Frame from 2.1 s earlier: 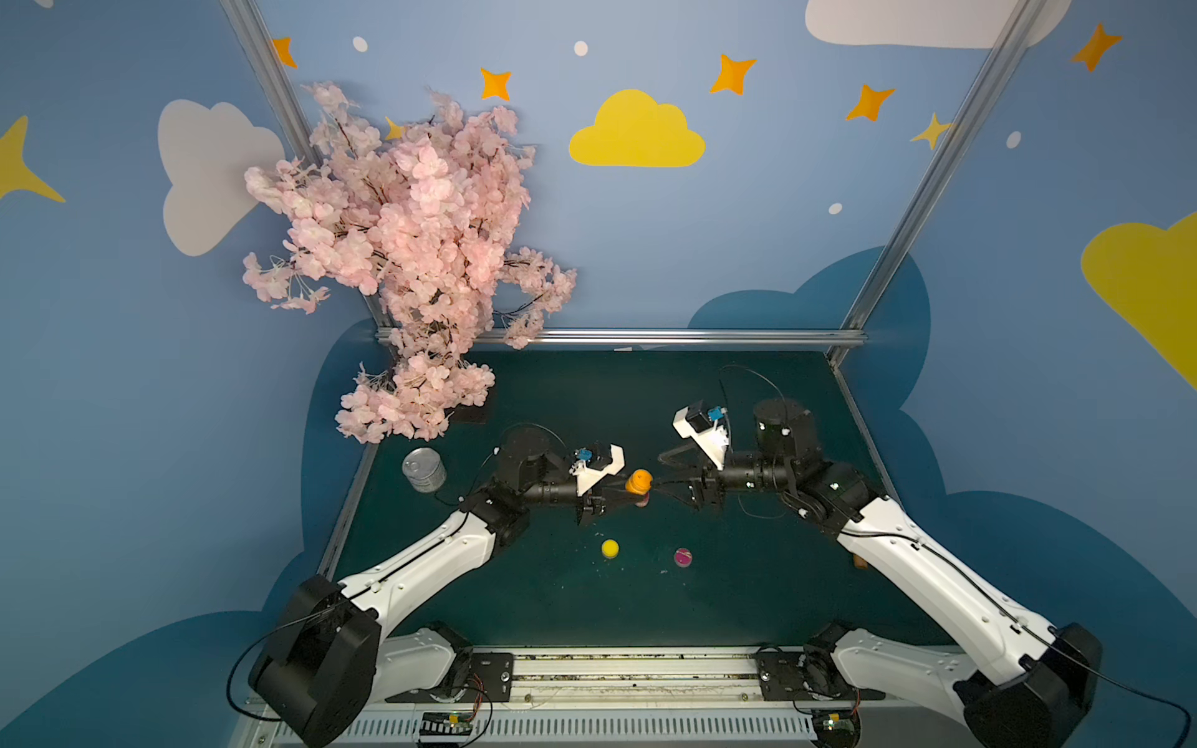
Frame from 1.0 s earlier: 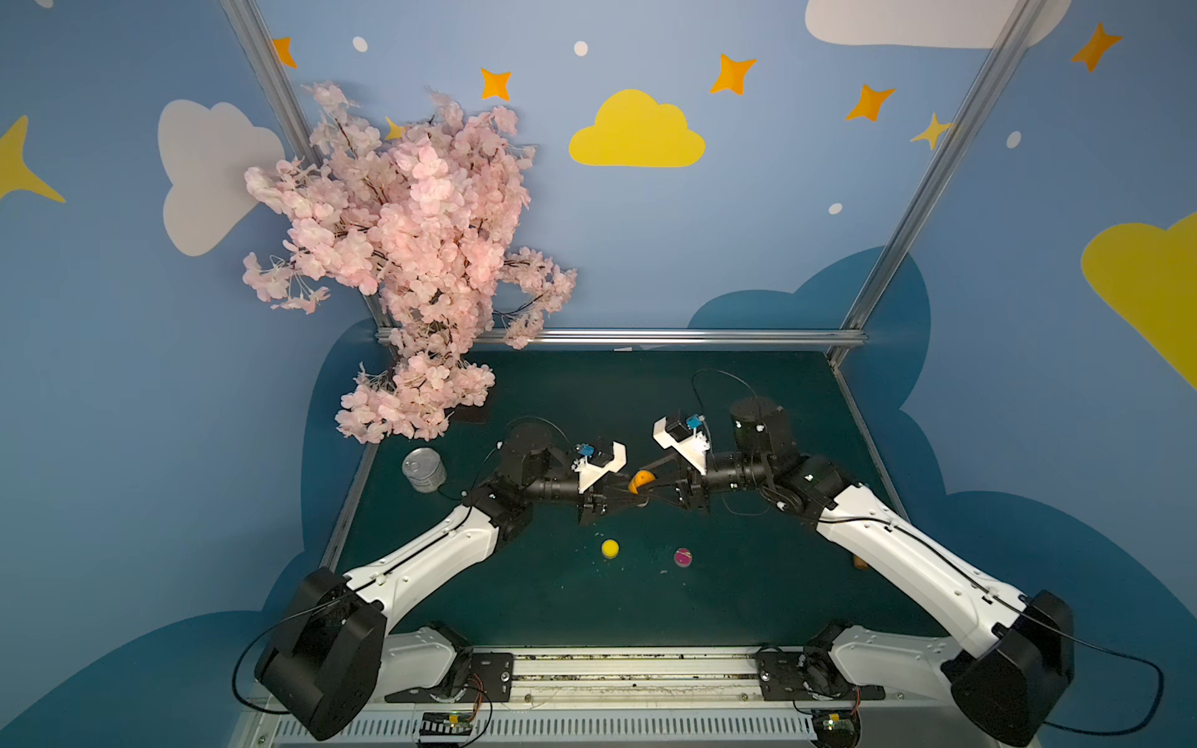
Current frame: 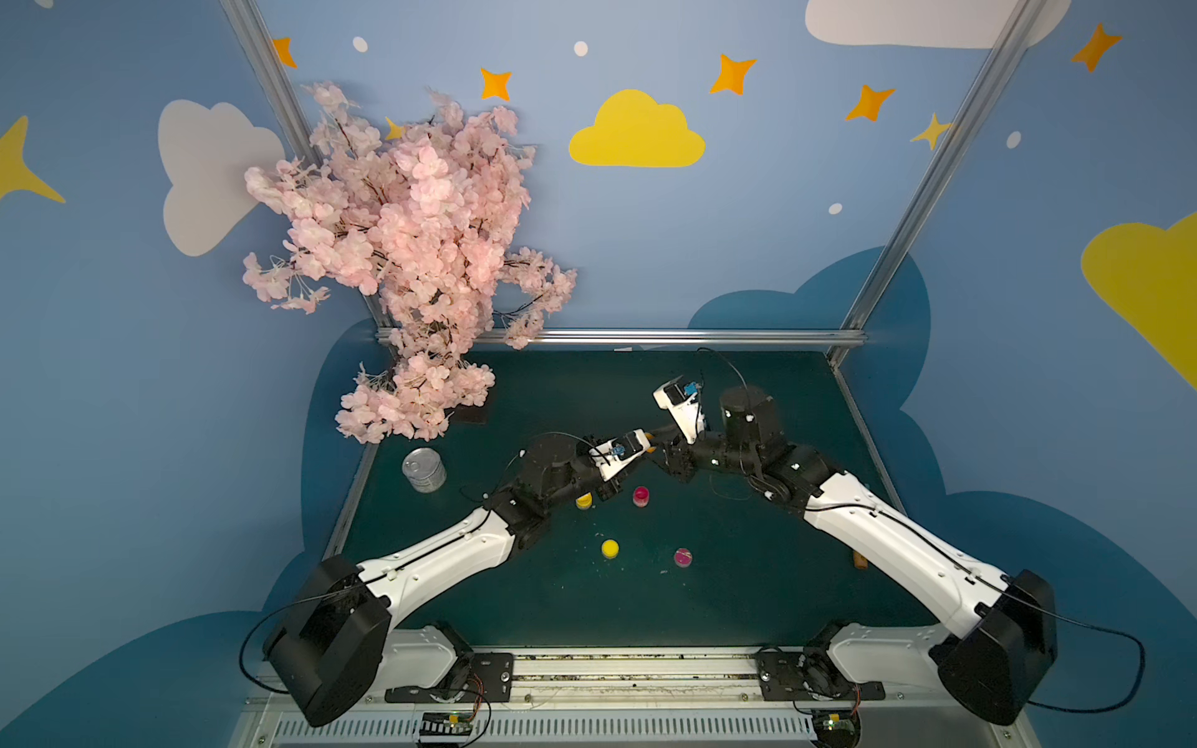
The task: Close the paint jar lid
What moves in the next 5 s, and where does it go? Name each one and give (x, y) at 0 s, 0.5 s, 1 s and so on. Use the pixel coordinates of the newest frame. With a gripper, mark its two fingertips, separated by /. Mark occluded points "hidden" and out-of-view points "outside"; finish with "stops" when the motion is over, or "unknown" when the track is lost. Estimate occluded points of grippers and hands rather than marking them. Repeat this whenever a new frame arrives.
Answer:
orange paint jar: (649, 447) hidden (653, 439) (638, 458) (636, 469) (634, 467) (634, 467) (632, 466) hidden hidden hidden
left gripper: (640, 443)/(651, 454) (651, 433)/(663, 444) (647, 438)/(658, 451) (635, 457)/(639, 473) (632, 466)/(634, 482) (632, 466)/(634, 482) (632, 465)/(634, 482) (633, 461)/(635, 478) (636, 441)/(643, 455) (639, 421)/(651, 432) (635, 426)/(645, 439)
right gripper: (645, 436)/(647, 453) (663, 433)/(657, 449) (672, 433)/(660, 452) (658, 431)/(654, 457) (638, 438)/(643, 463) (628, 449)/(634, 469) (627, 451)/(632, 467) (627, 449)/(633, 464) (634, 433)/(637, 449) (642, 417)/(642, 434) (649, 419)/(648, 440)

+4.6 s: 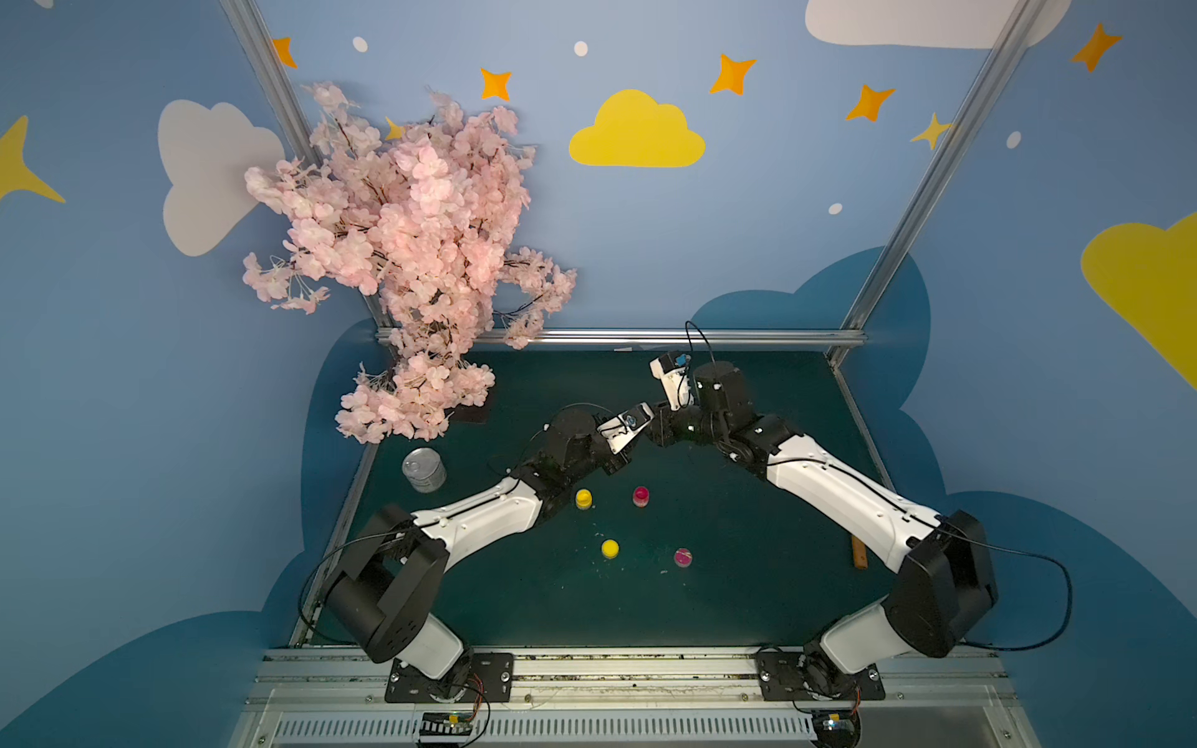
left gripper: (640, 415)/(653, 426) (634, 430)/(643, 443) (628, 445)/(633, 460) (623, 457)/(625, 474) (625, 459)/(627, 476) (627, 462)/(628, 479) (627, 461)/(628, 478) (625, 456)/(629, 472) (625, 439)/(634, 453) (630, 423)/(641, 436) (621, 417)/(633, 430)
right gripper: (643, 413)/(643, 430) (651, 421)/(650, 444) (659, 429)/(657, 458) (662, 436)/(659, 470) (642, 440)/(645, 470) (623, 443)/(630, 471) (623, 447)/(630, 468) (623, 444)/(627, 461) (627, 427)/(628, 445) (634, 413)/(635, 431) (640, 422)/(637, 435)

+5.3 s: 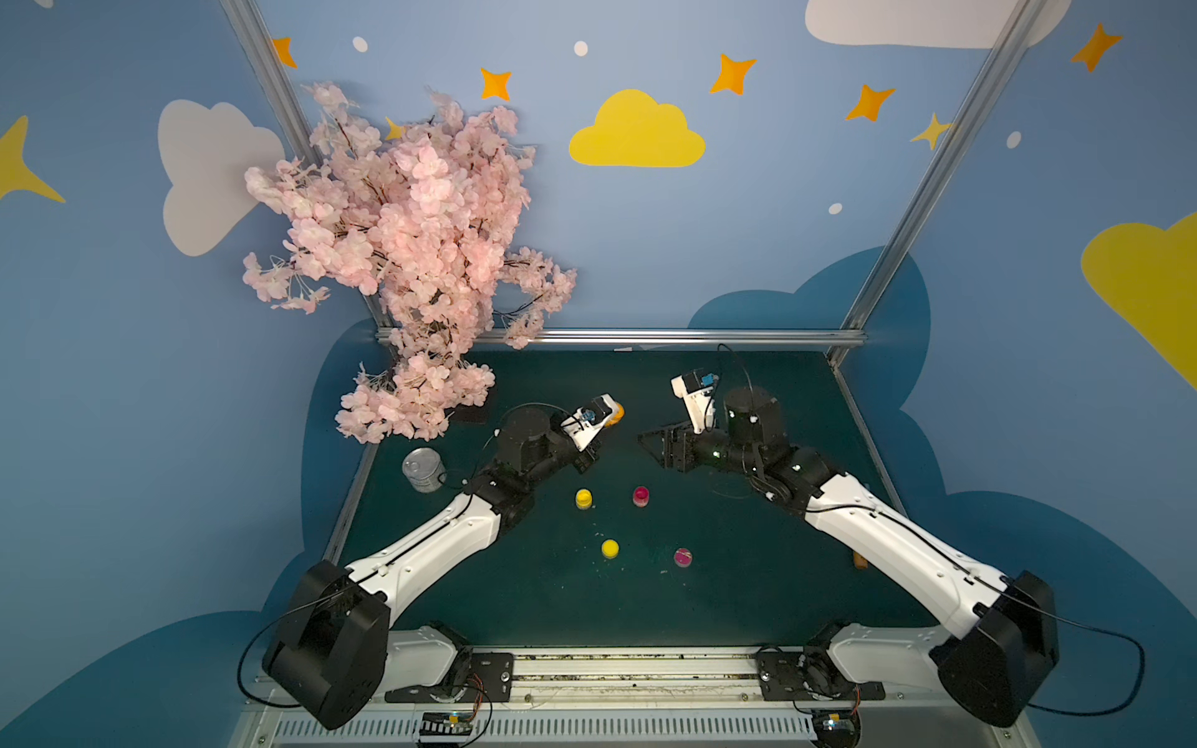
orange paint jar: (613, 413) (616, 432) (618, 451) (619, 456) (619, 456) (619, 455) (617, 450) (615, 443) (619, 430) hidden (625, 428)
left gripper: (604, 411)/(617, 424) (610, 429)/(618, 445) (615, 447)/(619, 465) (617, 454)/(619, 473) (617, 454)/(619, 473) (617, 454)/(619, 470) (615, 449)/(619, 466) (613, 443)/(619, 460) (614, 429)/(623, 444) stops
right gripper: (643, 436)/(638, 443) (635, 435)/(633, 450) (626, 434)/(628, 457) (621, 436)/(625, 460) (619, 439)/(625, 458) (619, 439)/(624, 456) (617, 435)/(621, 452) (615, 430)/(619, 447) (622, 416)/(623, 435) (627, 411)/(628, 430) (632, 413)/(627, 434)

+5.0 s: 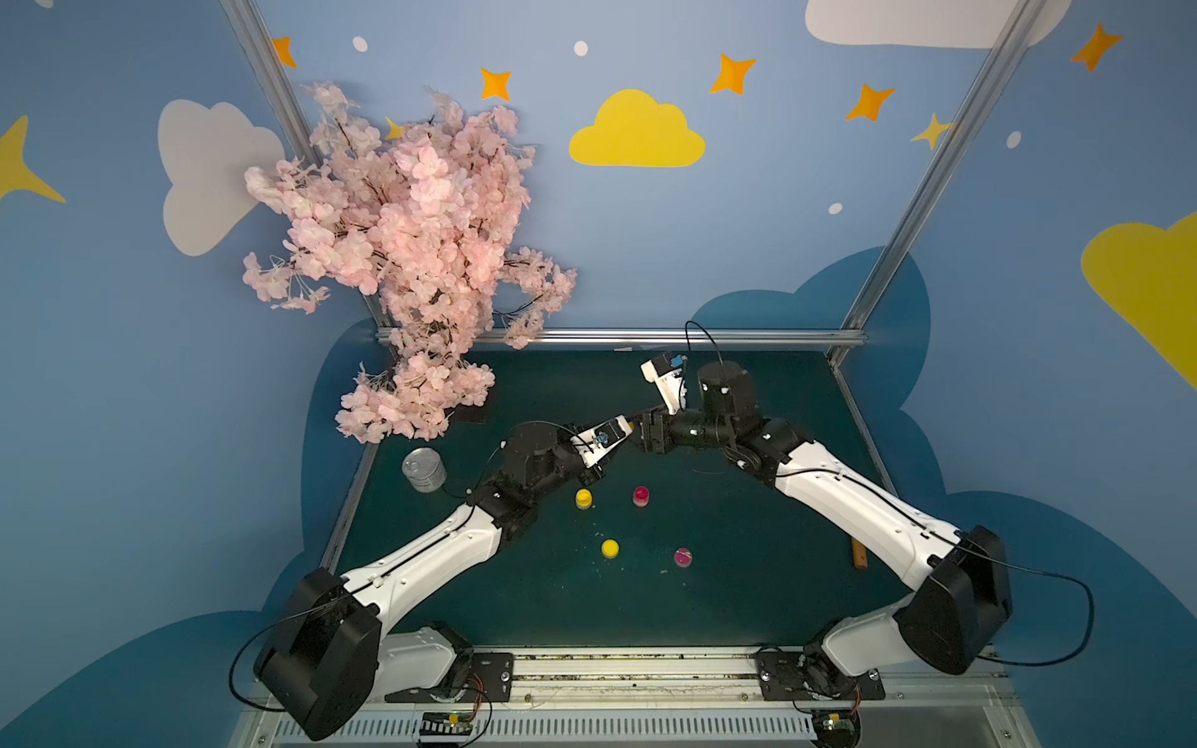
orange paint jar: (625, 428) (621, 445) (621, 446) (621, 446) (625, 441) (674, 433) hidden hidden hidden hidden hidden
left gripper: (617, 426)/(628, 439) (613, 443)/(625, 456) (613, 445)/(625, 458) (613, 444)/(625, 457) (600, 428)/(628, 466) (511, 467)/(555, 480) (469, 479)/(520, 482) (464, 471)/(514, 472) (460, 462)/(511, 462) stops
right gripper: (632, 413)/(627, 434) (641, 421)/(636, 439) (630, 429)/(629, 449) (624, 433)/(625, 451) (627, 432)/(628, 447) (676, 425)/(673, 439) (702, 425)/(697, 438) (705, 424)/(699, 435) (701, 419)/(694, 428) (698, 424)/(686, 434) (707, 428)/(686, 438)

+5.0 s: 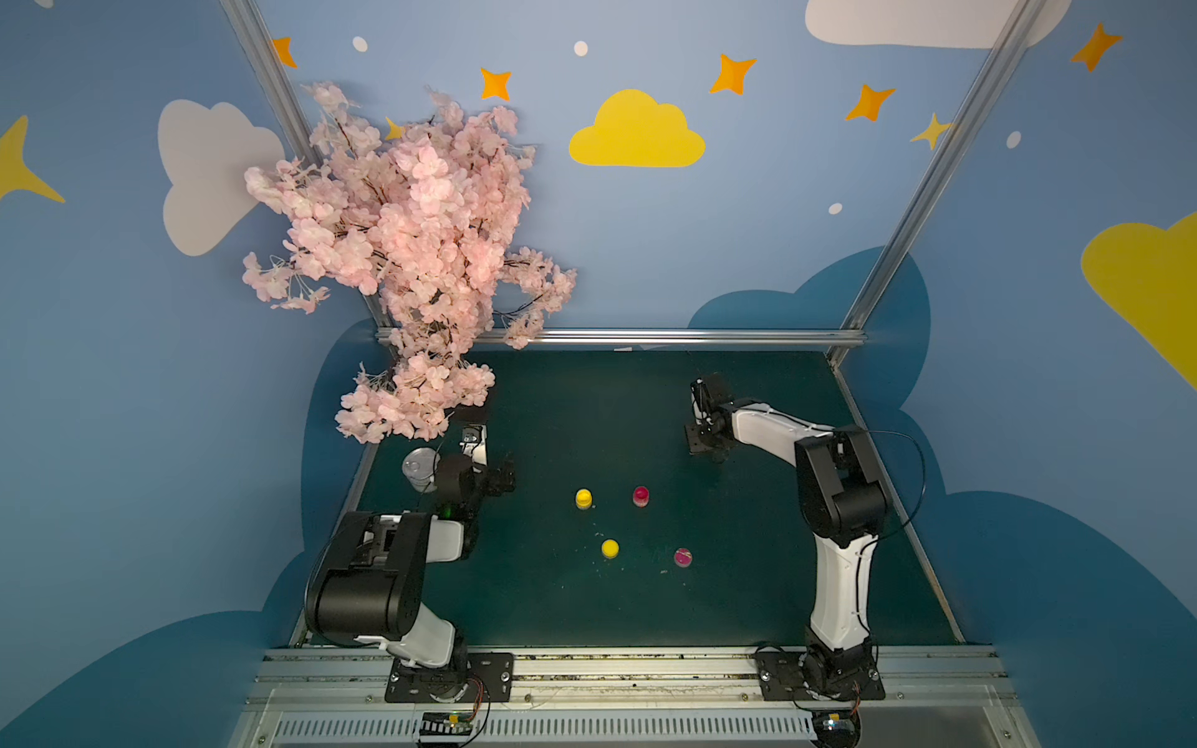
magenta paint jar: (641, 496) (641, 496) (641, 496) hidden hidden hidden (642, 467) (632, 463) stops
left gripper: (460, 460)/(511, 460) (460, 460)/(511, 460) (460, 460)/(510, 460) (458, 462)/(509, 462) (489, 468)/(536, 474) (527, 476)/(570, 489) (563, 479)/(601, 498) (589, 463)/(620, 482) (607, 454)/(631, 472) (613, 457)/(629, 470) (617, 459)/(629, 471)
right gripper: (707, 428)/(686, 438) (705, 441)/(682, 448) (670, 481)/(653, 495) (651, 485)/(637, 500) (646, 478)/(636, 493) (645, 467)/(638, 483) (641, 457)/(639, 474) (631, 453)/(633, 470) stops

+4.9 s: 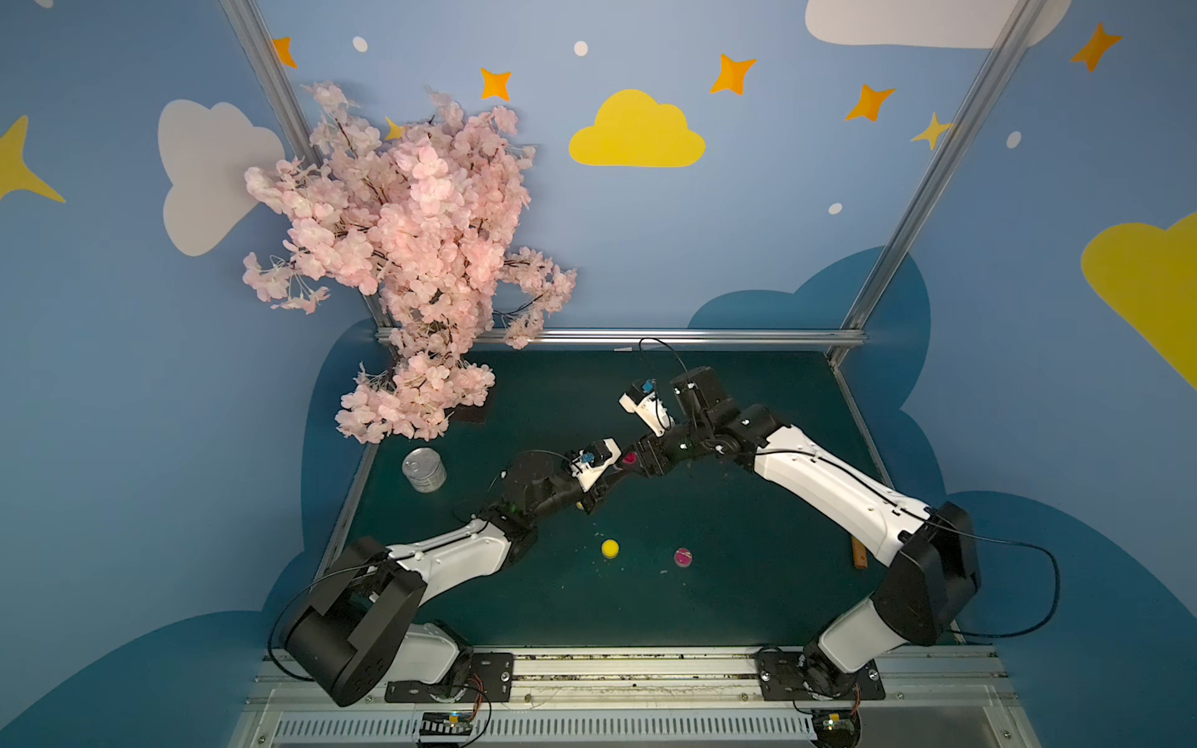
magenta paint jar: (628, 460) (617, 464) (605, 473) (594, 482) (587, 487) (587, 486) (587, 486) (589, 484) (600, 484) (628, 469) (636, 467)
magenta jar lid: (683, 557) (683, 557) hidden hidden hidden hidden hidden hidden hidden (658, 475) (649, 460)
left gripper: (617, 460)/(630, 471) (611, 462)/(622, 474) (599, 472)/(612, 484) (587, 482)/(601, 495) (580, 488)/(595, 501) (580, 488)/(595, 501) (580, 486)/(595, 499) (582, 486)/(597, 499) (593, 482)/(606, 497) (623, 467)/(632, 482) (630, 466)/(640, 481)
right gripper: (625, 447)/(634, 469) (650, 463)/(655, 477) (663, 493)/(664, 512) (675, 524)/(673, 546) (682, 544)/(680, 568) (680, 548)/(681, 570) (677, 546)/(681, 566) (680, 527)/(684, 547) (683, 481)/(688, 496) (656, 467)/(660, 484) (649, 453)/(653, 469)

